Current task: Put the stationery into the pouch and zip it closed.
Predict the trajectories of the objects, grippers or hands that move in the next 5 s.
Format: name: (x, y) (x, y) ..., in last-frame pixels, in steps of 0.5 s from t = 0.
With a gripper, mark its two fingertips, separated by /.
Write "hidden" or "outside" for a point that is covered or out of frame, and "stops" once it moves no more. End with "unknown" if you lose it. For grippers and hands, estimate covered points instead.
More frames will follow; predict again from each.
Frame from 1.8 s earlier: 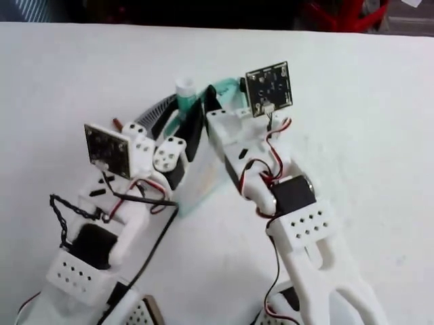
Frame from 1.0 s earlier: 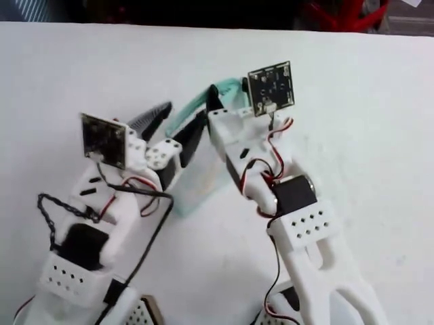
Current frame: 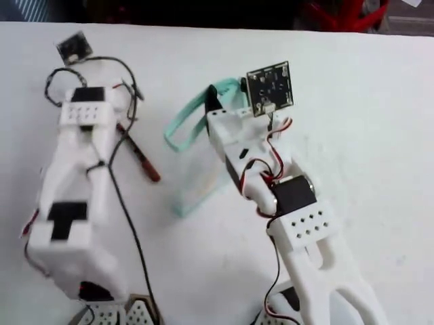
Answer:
red and black marker: (136, 150) (134, 152) (122, 163) (122, 163) (123, 159) (126, 142) (128, 117) (130, 90) (132, 64) (77, 99) (122, 82)
left gripper: (113, 108)/(142, 99) (108, 138)/(136, 123) (99, 150)/(128, 134) (92, 148)/(115, 138) (103, 144)/(112, 141) (108, 128)/(116, 124) (111, 99)/(121, 96) (114, 65)/(127, 64) (117, 32)/(132, 32) (61, 77)/(77, 77) (108, 61)/(122, 62)

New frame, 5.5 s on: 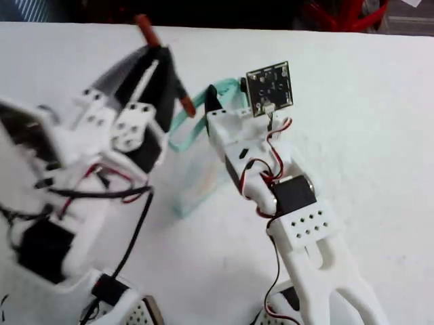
red and black marker: (166, 66) (181, 76) (191, 96) hidden hidden hidden hidden hidden hidden hidden hidden
left gripper: (155, 45)/(167, 47) (171, 56)/(183, 58) (182, 81)/(193, 82) (177, 99)/(209, 104) (167, 102)/(207, 110) (134, 121)/(192, 138) (156, 147)/(207, 170) (164, 144)/(210, 161) (171, 144)/(209, 153) (175, 146)/(204, 151) (183, 150)/(203, 154)
right gripper: (211, 85)/(243, 78) (211, 85)/(243, 78) (211, 85)/(243, 78) (215, 84)/(246, 78) (213, 84)/(244, 77) (211, 85)/(243, 78) (211, 85)/(243, 78) (211, 85)/(243, 78) (211, 84)/(243, 78) (215, 88)/(249, 81) (227, 98)/(266, 91)

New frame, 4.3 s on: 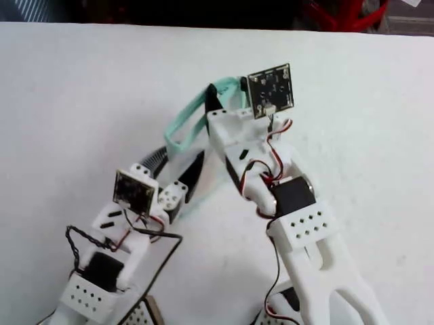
left gripper: (172, 145)/(204, 150) (180, 149)/(203, 153) (187, 152)/(203, 155) stops
right gripper: (211, 84)/(243, 77) (222, 94)/(259, 87) (233, 104)/(275, 97) (252, 77)/(292, 83) (234, 87)/(271, 88) (234, 88)/(270, 91) (250, 88)/(286, 91) (265, 88)/(302, 91) (281, 88)/(317, 91) (234, 104)/(271, 90) (225, 107)/(265, 87)

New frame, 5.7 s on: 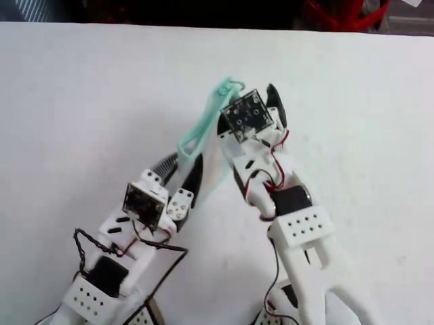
translucent pouch with teal zipper: (206, 148) (206, 148) (206, 148) (206, 148) (206, 148) (206, 148) (206, 148) (206, 148) (206, 148) (208, 150) (211, 156)
left gripper: (186, 151)/(201, 153) (186, 151)/(201, 153) (186, 151)/(201, 153) (187, 152)/(202, 154) (187, 152)/(202, 154) (187, 152)/(202, 154) (187, 152)/(202, 154) (187, 152)/(202, 154) (187, 152)/(202, 154) (189, 153)/(203, 156) (192, 158)/(206, 161)
right gripper: (224, 108)/(271, 84) (229, 102)/(271, 84) (242, 77)/(251, 72) (237, 93)/(245, 88) (238, 104)/(267, 89) (233, 120)/(276, 100) (230, 103)/(276, 80) (235, 93)/(273, 74) (236, 95)/(245, 87) (239, 107)/(247, 99) (229, 126)/(238, 118)

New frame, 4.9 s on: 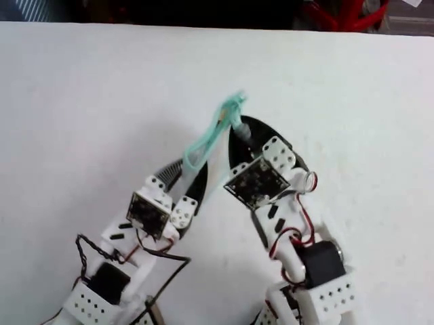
translucent pouch with teal zipper: (211, 156) (214, 157) (209, 153) (206, 154) (205, 156) (205, 160) (205, 159) (205, 157) (212, 163) (222, 171) (225, 173)
red and black marker: hidden hidden hidden hidden hidden hidden (198, 159) (200, 158) (207, 167) hidden hidden
left gripper: (192, 158)/(206, 161) (191, 157)/(205, 160) (189, 156)/(205, 159) (191, 158)/(208, 162) (192, 159)/(209, 164) (193, 160)/(209, 165) (193, 160)/(209, 166) (195, 160)/(209, 167) (203, 162)/(214, 172) (209, 173)/(217, 183) (209, 176)/(218, 187)
right gripper: (232, 125)/(241, 116) (217, 133)/(227, 125) (213, 115)/(223, 108) (210, 108)/(221, 99) (206, 126)/(217, 116) (201, 154)/(211, 144) (192, 194)/(202, 184) (204, 220)/(214, 201) (252, 187)/(269, 147) (296, 167)/(307, 129) (269, 165)/(274, 121)

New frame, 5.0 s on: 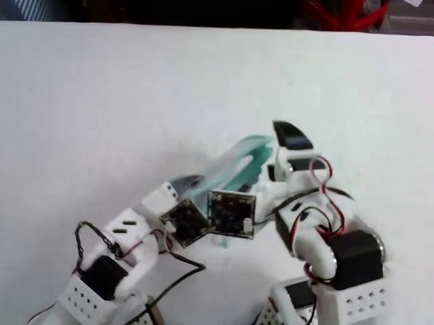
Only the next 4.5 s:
translucent pouch with teal zipper: (225, 173) (227, 175) (225, 177) (213, 173) (206, 162) (202, 159) (200, 162) (199, 164) (200, 163) (202, 161)
left gripper: (209, 176)/(218, 187) (211, 178)/(220, 188) (204, 173)/(217, 187) (171, 156)/(204, 182) (162, 165)/(203, 196) (166, 168)/(205, 196) (178, 167)/(209, 185) (191, 165)/(213, 175) (194, 162)/(214, 169) (196, 158)/(214, 164)
right gripper: (269, 165)/(274, 121) (260, 158)/(263, 120) (261, 156)/(265, 142) (252, 161)/(256, 148) (239, 163)/(245, 152) (231, 165)/(238, 155) (226, 168)/(234, 158) (221, 171)/(229, 161) (222, 170)/(230, 160) (224, 168)/(233, 159)

